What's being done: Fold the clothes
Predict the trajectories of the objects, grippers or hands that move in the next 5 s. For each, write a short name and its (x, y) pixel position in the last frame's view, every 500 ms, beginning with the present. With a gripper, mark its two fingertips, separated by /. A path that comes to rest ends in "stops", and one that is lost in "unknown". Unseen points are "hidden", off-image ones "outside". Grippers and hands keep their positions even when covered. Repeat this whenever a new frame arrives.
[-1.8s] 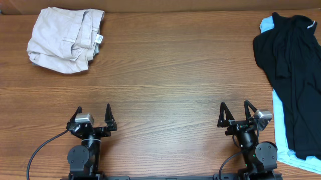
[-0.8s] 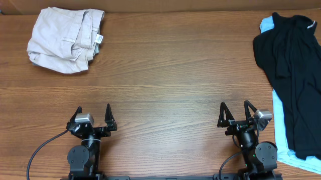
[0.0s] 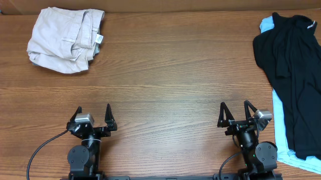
robot's left gripper: (81, 108)/(107, 105) (81, 108)/(107, 105) (83, 103)/(110, 103) (71, 98)/(103, 100) (56, 101)/(95, 103) (66, 79)/(100, 81) (89, 80)/(115, 79) (105, 86)/(127, 84) (107, 86)/(129, 83) (107, 85)/(129, 82) (108, 83)/(129, 80)
robot's right gripper: (222, 103)/(245, 102) (222, 103)/(245, 102) (226, 100)/(249, 97) (240, 100)/(271, 93) (263, 106)/(304, 99) (243, 73)/(279, 69) (217, 67)/(245, 65) (258, 55)/(277, 69) (278, 69)/(287, 82) (277, 71)/(283, 80) (279, 70)/(279, 70)

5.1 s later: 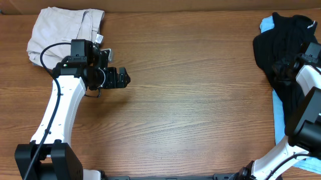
black t-shirt: (299, 78) (299, 82) (240, 100) (206, 115) (195, 127) (195, 127) (195, 127) (195, 127) (195, 123) (195, 114) (196, 105)
robot's left gripper: (108, 82)/(129, 79) (105, 74)/(126, 71) (88, 56)/(113, 53) (61, 67)/(88, 60) (66, 66)/(92, 61) (81, 66)/(106, 63) (81, 67)/(106, 64) (81, 68)/(106, 65) (80, 68)/(106, 65) (78, 68)/(104, 64) (84, 70)/(109, 69)
robot's right gripper: (277, 69)/(277, 69) (281, 49)/(281, 49) (205, 70)/(205, 70) (149, 124)/(154, 121) (199, 86)/(218, 88) (210, 84)/(228, 88) (212, 84)/(222, 87) (216, 87)/(216, 87) (211, 41)/(211, 41) (198, 6)/(198, 6) (196, 20)/(217, 25)

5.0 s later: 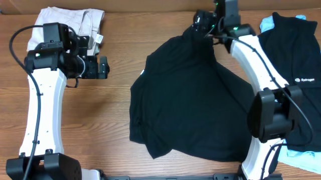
black t-shirt: (196, 105) (197, 106) (198, 106) (185, 104) (162, 102) stops
robot's left gripper: (84, 70)/(109, 69) (128, 77)/(148, 88) (144, 89)/(161, 103) (131, 90)/(150, 99) (99, 100)/(121, 102) (99, 108)/(121, 107) (98, 83)/(122, 82) (86, 81)/(115, 79) (79, 85)/(110, 81) (91, 84)/(118, 82) (92, 81)/(119, 80)
robot's right gripper: (196, 20)/(217, 25) (210, 41)/(236, 47) (212, 46)/(238, 51) (211, 50)/(238, 55) (207, 66)/(231, 71) (206, 90)/(229, 98) (213, 95)/(239, 105) (222, 101)/(247, 112) (220, 112)/(241, 124) (216, 104)/(231, 112) (217, 108)/(230, 115)

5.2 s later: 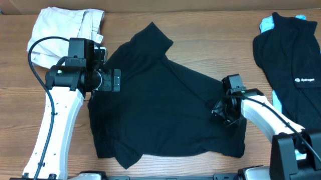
black t-shirt: (160, 103) (160, 103) (163, 101) (166, 100) (167, 99) (167, 99) (167, 99) (167, 99) (167, 99) (167, 99) (169, 97)
robot's left gripper: (92, 81)/(119, 80) (92, 80)/(119, 79) (92, 78)/(119, 77) (92, 75)/(119, 74) (91, 69)/(117, 69) (77, 81)/(108, 74) (93, 130)/(119, 118) (107, 153)/(125, 138) (110, 157)/(124, 142) (114, 155)/(122, 148) (123, 145)/(123, 145)
robot's right gripper: (217, 113)/(230, 120) (222, 113)/(223, 114) (226, 82)/(226, 82) (241, 53)/(241, 53) (241, 57)/(256, 69) (259, 50)/(278, 68) (253, 97)/(274, 117) (247, 98)/(267, 117) (245, 100)/(265, 118) (245, 99)/(264, 118) (243, 104)/(263, 123)

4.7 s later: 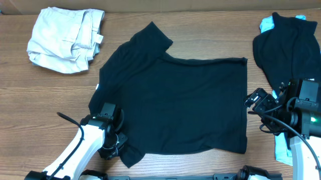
black t-shirt: (167, 99) (170, 96) (173, 86) (173, 84) stops
robot's left gripper: (118, 151)/(118, 150) (127, 123)/(127, 122) (115, 79)/(115, 79) (109, 74)/(109, 74) (109, 75)/(109, 75) (109, 75)/(109, 75) (108, 75)/(109, 75) (108, 75)/(108, 75) (108, 76)/(108, 76) stops
robot's right gripper: (245, 99)/(264, 118) (242, 112)/(262, 131) (240, 120)/(257, 138) (213, 136)/(228, 150) (211, 140)/(223, 151) (215, 144)/(217, 146) (219, 111)/(224, 115) (221, 121)/(231, 129) (216, 136)/(224, 142) (217, 133)/(218, 133) (222, 125)/(222, 125)

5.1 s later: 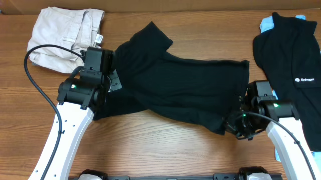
black t-shirt: (172, 82) (173, 84) (171, 84) (171, 84) (171, 84) (171, 84) (171, 84) (171, 84) (167, 81) (165, 79) (165, 79)
robot's right gripper: (223, 128)/(223, 128) (226, 140)/(226, 140) (225, 119)/(225, 119) (205, 82)/(209, 85) (221, 104)/(228, 109) (222, 106)/(227, 109) (223, 123)/(223, 123) (223, 108)/(223, 108) (209, 79)/(209, 79) (207, 69)/(214, 76) (209, 69)/(212, 72)

